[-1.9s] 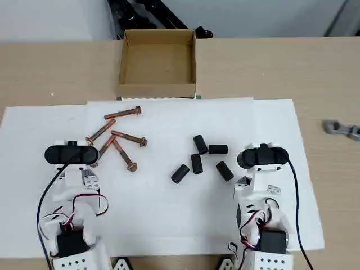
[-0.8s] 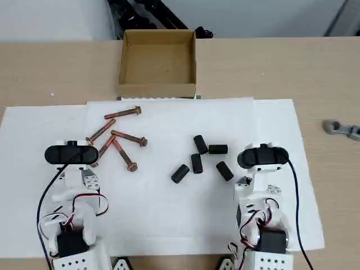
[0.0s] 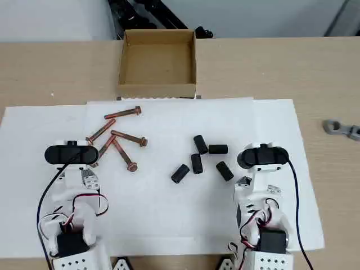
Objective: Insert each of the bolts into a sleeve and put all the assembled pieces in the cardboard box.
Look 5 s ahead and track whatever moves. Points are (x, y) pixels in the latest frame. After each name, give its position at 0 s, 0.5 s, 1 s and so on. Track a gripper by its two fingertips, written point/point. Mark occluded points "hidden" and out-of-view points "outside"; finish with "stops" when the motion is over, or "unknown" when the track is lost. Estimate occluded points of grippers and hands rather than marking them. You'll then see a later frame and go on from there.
left gripper: (80, 190)/(87, 190) (80, 190)/(87, 190) (80, 190)/(87, 190) (80, 190)/(87, 190) (81, 190)/(88, 190) (83, 190)/(90, 191) (73, 188)/(80, 188) (66, 179)/(73, 179) (70, 139)/(79, 143) (79, 107)/(90, 116) (101, 111)/(111, 123)
right gripper: (249, 191)/(256, 191) (249, 191)/(256, 191) (249, 191)/(256, 191) (249, 191)/(256, 191) (249, 191)/(256, 191) (249, 190)/(256, 190) (254, 185)/(260, 185) (255, 177)/(262, 176) (248, 155)/(256, 153) (241, 138)/(250, 134) (241, 138)/(250, 134)

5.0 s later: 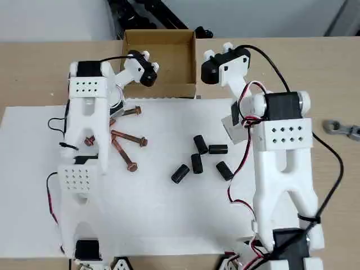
copper flange bolt: (123, 113) (123, 113) (125, 114) (121, 105) (119, 98) hidden (73, 73) (57, 88) (58, 93) stops
left gripper: (101, 111)/(111, 123) (114, 109)/(121, 123) (117, 113)/(122, 120) (114, 105)/(119, 111) (107, 93)/(114, 99) (91, 78)/(102, 81) (67, 72)/(81, 71) (52, 86)/(67, 84) (53, 91)/(68, 90) stops
right gripper: (241, 138)/(250, 134) (241, 141)/(250, 138) (240, 142)/(249, 138) (240, 142)/(249, 138) (240, 142)/(249, 138) (233, 140)/(242, 137) (215, 138)/(227, 135) (202, 141)/(217, 138) (195, 145)/(211, 141) (193, 143)/(209, 140) (194, 142)/(207, 139)

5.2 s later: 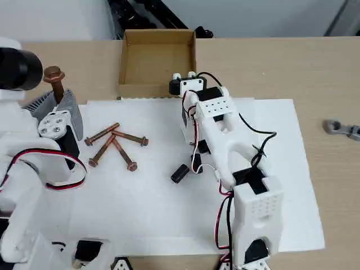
copper flange bolt: (58, 93) (58, 93) (58, 93) (58, 93) (58, 93) (58, 93) (58, 93) (54, 82) (47, 64) (84, 47) (128, 51)
black cylindrical sleeve: (201, 144) (202, 142) (201, 135) hidden (199, 134) (199, 134) (197, 136) (208, 124) (224, 125) (207, 141) (189, 132)
left gripper: (53, 91)/(69, 89) (53, 91)/(69, 89) (53, 91)/(69, 89) (53, 91)/(69, 89) (53, 91)/(69, 89) (53, 91)/(69, 89) (53, 91)/(69, 89) (49, 79)/(65, 77) (40, 60)/(57, 57) (78, 43)/(94, 41) (122, 46)/(138, 46)
right gripper: (195, 141)/(207, 138) (195, 138)/(207, 135) (194, 137)/(209, 134) (193, 137)/(209, 135) (192, 135)/(205, 133) (193, 135)/(205, 132) (191, 136)/(203, 134) (200, 127)/(215, 122) (212, 128)/(231, 120) (197, 145)/(215, 136) (179, 134)/(196, 125)

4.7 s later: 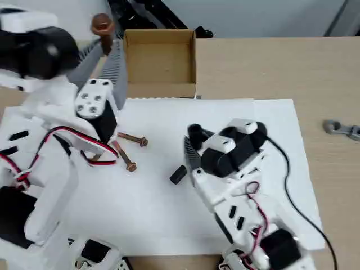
copper flange bolt: (106, 46) (147, 55) (169, 63) (172, 70) (173, 77) (173, 80) (175, 83) (184, 83) (180, 78) (181, 68) (158, 97)
black cylindrical sleeve: (196, 136) (183, 129) (176, 126) (175, 128) (176, 128) (176, 128) (178, 126) (181, 129) (179, 127) (178, 127) (182, 123)
left gripper: (101, 40)/(117, 40) (141, 50)/(157, 51) (164, 59)/(180, 61) (167, 66)/(182, 69) (168, 73)/(183, 76) (168, 77)/(183, 80) (170, 81)/(186, 83) (179, 80)/(193, 83) (176, 76)/(188, 79) (175, 65)/(188, 67) (152, 95)/(164, 96)
right gripper: (186, 137)/(203, 130) (174, 132)/(191, 121) (167, 130)/(183, 117) (167, 132)/(182, 118) (167, 132)/(182, 118) (168, 132)/(183, 118) (171, 130)/(186, 117) (173, 133)/(188, 119) (171, 131)/(186, 118) (170, 130)/(186, 117) (173, 124)/(190, 115)

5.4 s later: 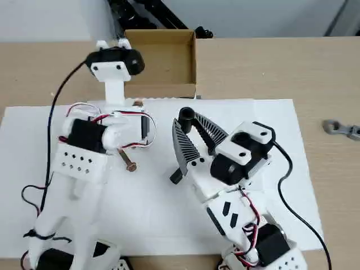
copper flange bolt: (138, 123) (146, 142) (149, 147) (151, 152) (152, 152) (154, 151) (149, 132) (144, 81) (170, 72) (189, 75) (190, 77)
black cylindrical sleeve: (186, 120) (186, 119) (192, 116) (192, 116) (192, 116) (192, 116) (192, 116) (192, 117) stops
left gripper: (132, 122)/(143, 123) (142, 139)/(151, 140) (145, 143)/(154, 144) (147, 145)/(156, 146) (147, 144)/(157, 145) (149, 145)/(159, 147) (144, 127)/(154, 129) (138, 78)/(151, 79) (165, 65)/(181, 66) (184, 68)/(200, 70) (185, 70)/(201, 73)
right gripper: (175, 119)/(194, 113) (175, 119)/(195, 113) (182, 115)/(201, 110) (182, 115)/(201, 110) (182, 115)/(201, 110) (182, 115)/(201, 110) (182, 115)/(201, 110) (182, 116)/(201, 110) stops

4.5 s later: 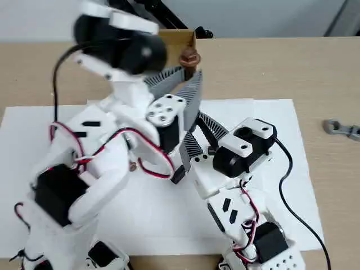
copper flange bolt: (189, 75) (190, 77) (190, 80) (191, 82) (193, 83) (195, 85) (194, 97) (191, 116) (179, 67) hidden hidden
black cylindrical sleeve: (191, 119) (191, 119) (191, 119) (191, 119) (191, 120) (192, 121) (192, 121) (191, 120) (179, 71) (172, 42) (169, 35)
left gripper: (184, 68)/(200, 70) (185, 70)/(201, 73) (186, 73)/(201, 76) (187, 75)/(202, 78) (189, 77)/(203, 80) (191, 79)/(205, 82) (188, 85)/(206, 90) (182, 96)/(206, 103) (116, 80)/(128, 83) (91, 101)/(105, 103) (73, 119)/(89, 120)
right gripper: (181, 118)/(200, 113) (181, 118)/(200, 113) (182, 119)/(200, 113) (182, 119)/(200, 113) (182, 120)/(200, 113) (182, 121)/(201, 114) (182, 121)/(201, 114) (182, 120)/(200, 114) (169, 71)/(188, 66) (164, 44)/(181, 40) (163, 37)/(177, 35)

